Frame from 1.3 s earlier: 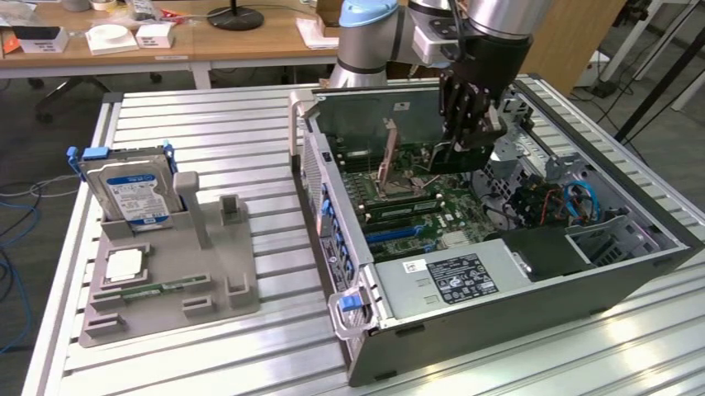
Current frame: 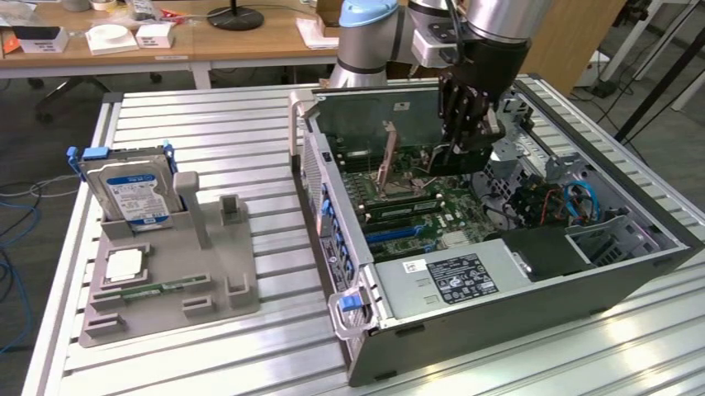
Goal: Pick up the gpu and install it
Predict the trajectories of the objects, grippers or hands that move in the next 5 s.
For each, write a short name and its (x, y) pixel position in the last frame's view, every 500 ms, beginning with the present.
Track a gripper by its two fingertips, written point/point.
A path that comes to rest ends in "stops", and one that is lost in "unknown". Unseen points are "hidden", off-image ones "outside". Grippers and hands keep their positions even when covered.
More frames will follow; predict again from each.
black graphics card: (436, 161) (436, 161) (436, 162) (435, 163) (435, 164) (435, 164) (435, 164) (433, 165) (432, 169) (431, 173) (429, 179)
gripper: (445, 155)/(449, 163) (445, 156)/(449, 164) (444, 157)/(449, 165) (443, 159)/(448, 167) (443, 159)/(447, 167) (443, 159)/(447, 167) (443, 159)/(447, 167) (441, 160)/(446, 168) (440, 162)/(444, 170) (439, 167)/(444, 175) (438, 173)/(443, 182)

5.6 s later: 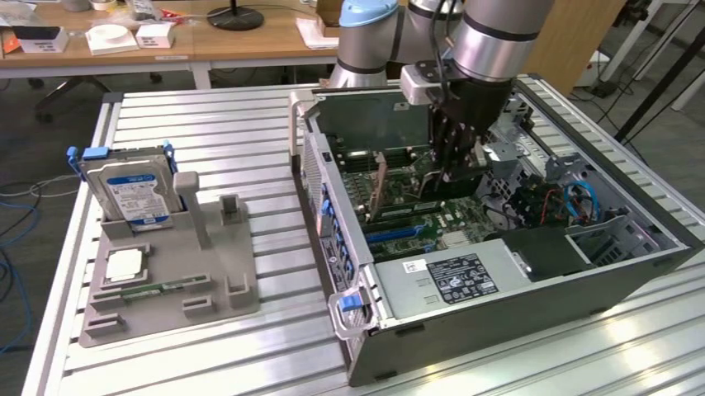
black graphics card: (425, 188) (421, 193) (416, 198) (412, 202) (408, 206) (404, 210) (402, 211) (400, 212) stops
gripper: (436, 181)/(440, 189) (432, 186)/(436, 195) (426, 192)/(430, 200) (421, 197)/(426, 205) (418, 201)/(423, 209) (413, 205)/(417, 213) (409, 207)/(413, 216) (408, 207)/(413, 216) (404, 208)/(408, 217) stops

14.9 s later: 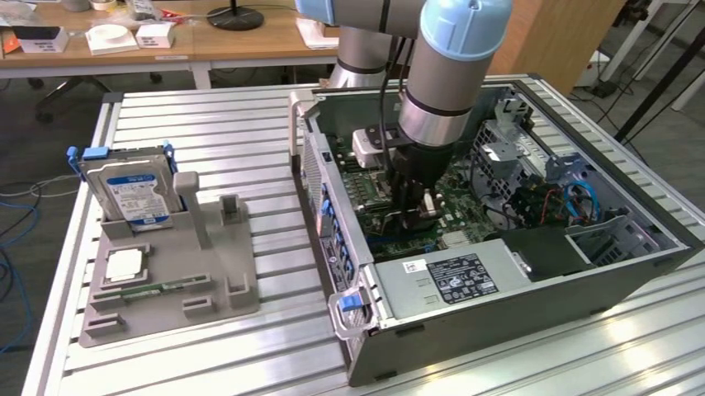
gripper: (395, 218)/(401, 231) (393, 212)/(404, 236) (393, 208)/(405, 236) (395, 201)/(408, 228) (397, 194)/(410, 221) (398, 193)/(410, 219) (400, 199)/(407, 214) (403, 204)/(405, 208) stops

